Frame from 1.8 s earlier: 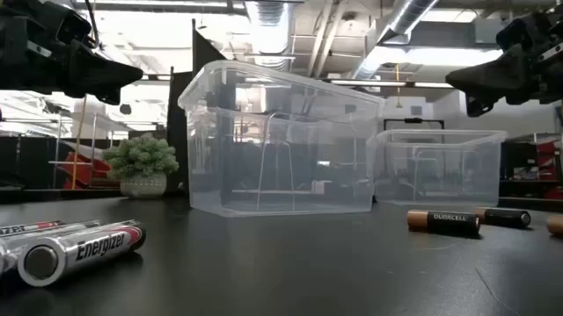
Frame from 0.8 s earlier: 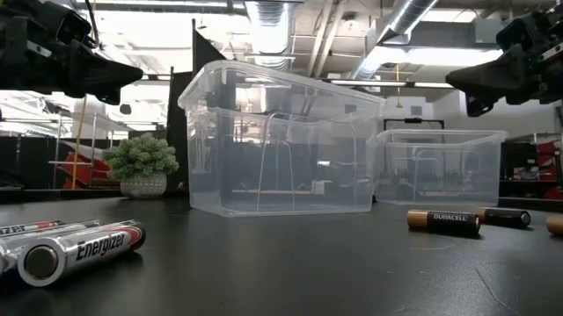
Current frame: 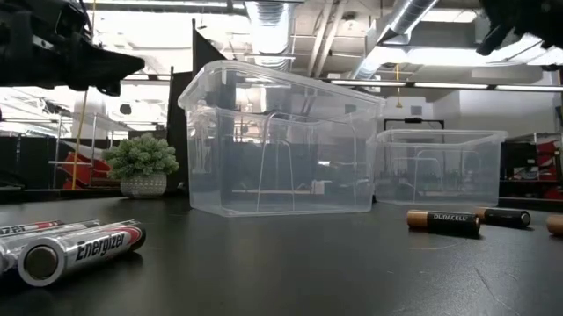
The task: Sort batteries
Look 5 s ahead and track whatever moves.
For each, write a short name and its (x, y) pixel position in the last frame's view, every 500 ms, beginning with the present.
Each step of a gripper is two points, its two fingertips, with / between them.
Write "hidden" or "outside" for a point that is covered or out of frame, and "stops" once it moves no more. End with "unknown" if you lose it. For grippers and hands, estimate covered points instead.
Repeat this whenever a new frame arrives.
black and copper Duracell battery: (503, 218) (503, 218) (503, 218) (504, 218) (505, 217) (507, 217) (502, 209) (492, 180) (467, 124) (422, 95) (415, 104)
right gripper: (478, 51)/(483, 54) (464, 68)/(474, 79) (478, 137)/(479, 139) (489, 185)/(485, 181) (495, 200)/(491, 196) (501, 216)/(498, 210) (497, 217)/(495, 211) (486, 187)/(485, 181) (462, 128)/(463, 123) (413, 93)/(419, 93) (407, 102)/(414, 103)

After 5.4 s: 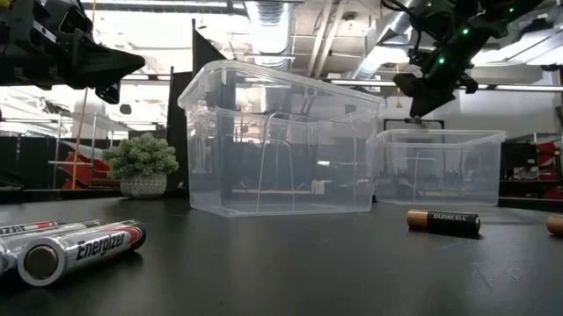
black and copper Duracell battery: (416, 118) (446, 197) (446, 197) (446, 197) (446, 197) (446, 197) (446, 197) (446, 197) (446, 197) (446, 197) hidden
black and copper Duracell battery: (560, 226) (560, 226) (560, 226) (560, 226) (561, 226) (561, 226) hidden hidden (504, 217) (476, 216) (464, 216)
left gripper: (145, 60)/(141, 63) (145, 55)/(141, 60) (145, 56)/(141, 61) (146, 58)/(142, 63) (143, 43)/(146, 53) (143, 25)/(151, 38) (153, 9)/(160, 23) (182, 11)/(189, 24) (209, 20)/(216, 33) (206, 10)/(214, 25) (204, 7)/(213, 23)
right gripper: (411, 116)/(418, 116) (390, 99)/(402, 102) (440, 110)/(442, 112) (522, 146)/(514, 140) (552, 197)/(548, 188) (561, 231)/(561, 220) (561, 231)/(561, 222) (531, 209)/(528, 202) (484, 182)/(476, 177) (483, 202)/(453, 191) (478, 213)/(447, 202)

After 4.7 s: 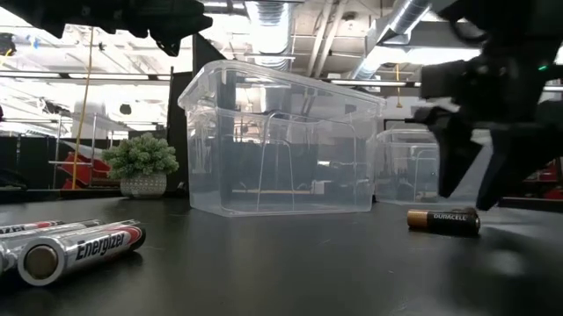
black and copper Duracell battery: (464, 216) (464, 216) (463, 216) (446, 162) (428, 121) (408, 102) (387, 83) (402, 114) (428, 197) stops
silver Energizer battery: (82, 252) (72, 251) (62, 251) (70, 252) stops
right gripper: (482, 210)/(444, 197) (475, 215)/(448, 206) (467, 221)/(452, 216) (448, 165)/(437, 158) (428, 124)/(422, 117) (406, 104)/(405, 99) (384, 84)/(388, 82) (392, 95)/(400, 94) (396, 104)/(407, 104) (378, 88)/(389, 90) (378, 79)/(380, 87)

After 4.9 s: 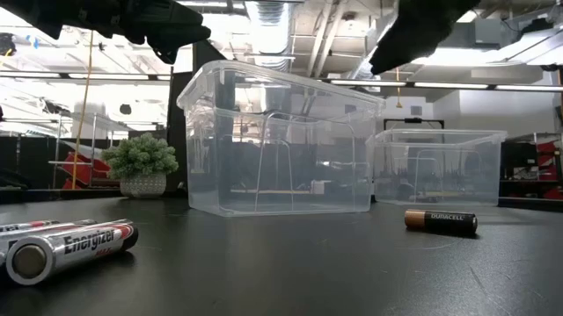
black and copper Duracell battery: (441, 222) (441, 222) (441, 222) (442, 222) (443, 221) (439, 211) (414, 142) hidden (377, 28) (390, 50) (411, 86)
right gripper: (370, 63)/(374, 74) (407, 142)/(405, 142) (439, 214)/(429, 203) (446, 237)/(436, 224) (443, 234)/(439, 226) (439, 223)/(435, 215) (411, 149)/(410, 142) (395, 34)/(398, 32) (381, 17)/(386, 17) (384, 51)/(390, 50) (406, 88)/(412, 86)

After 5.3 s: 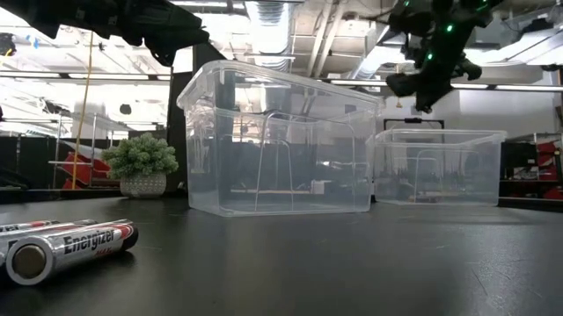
black and copper Duracell battery: (424, 107) (416, 145) (409, 184) (406, 199) stops
silver Energizer battery: (72, 252) (72, 252) (72, 252) (72, 252) (72, 252) (72, 252) (72, 252) (75, 252) (118, 252) (183, 254) (243, 256)
silver Energizer battery: (35, 246) (35, 246) (35, 246) (35, 246) (35, 246) (35, 246) (35, 246) (37, 246) (68, 251) (117, 255) (167, 257)
silver Energizer battery: (14, 239) (14, 239) (14, 239) (14, 239) (14, 239) (14, 239) (14, 239) (11, 239) (5, 241) (7, 247) (31, 222)
left gripper: (201, 20)/(209, 36) (194, 18)/(205, 34) (187, 15)/(201, 32) (125, 32)/(162, 47) (37, 49)/(111, 61) (2, 142)/(65, 143) (0, 205)/(48, 198) (0, 223)/(42, 214) (0, 244)/(46, 230) (0, 255)/(49, 240) (8, 229)/(56, 215)
right gripper: (419, 110)/(426, 108) (399, 103)/(409, 101) (378, 96)/(391, 93) (366, 74)/(379, 72) (361, 56)/(373, 55) (359, 50)/(371, 51) (359, 46)/(370, 49) (359, 46)/(370, 48) (359, 47)/(371, 50) (360, 47)/(371, 50) (360, 41)/(371, 45)

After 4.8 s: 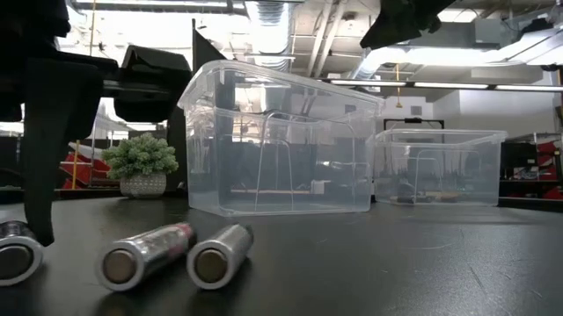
silver Energizer battery: (220, 255) (277, 257) (283, 257) (288, 257) (290, 257) (290, 257) (290, 257) (290, 257) (289, 257) (287, 258) (283, 258)
silver Energizer battery: (145, 256) (199, 257) (221, 258) (207, 258) (199, 257) (199, 257) (199, 257) (199, 257) (197, 259) (182, 263) (177, 264)
silver Energizer battery: (13, 253) (59, 176) hidden hidden (256, 201) stops
left gripper: (0, 259)/(47, 246) (19, 184)/(70, 169) (228, 18)/(235, 19) (238, 44)/(244, 43) (223, 86)/(246, 80) (170, 153)/(239, 134) (117, 220)/(231, 188) (117, 251)/(237, 217) (124, 272)/(243, 236) (126, 276)/(199, 250) (130, 277)/(188, 256)
right gripper: (360, 45)/(371, 48) (361, 35)/(371, 39) (369, 14)/(376, 21) (371, 17)/(376, 23) (372, 20)/(376, 25) (370, 22)/(374, 28) (369, 23)/(372, 31) stops

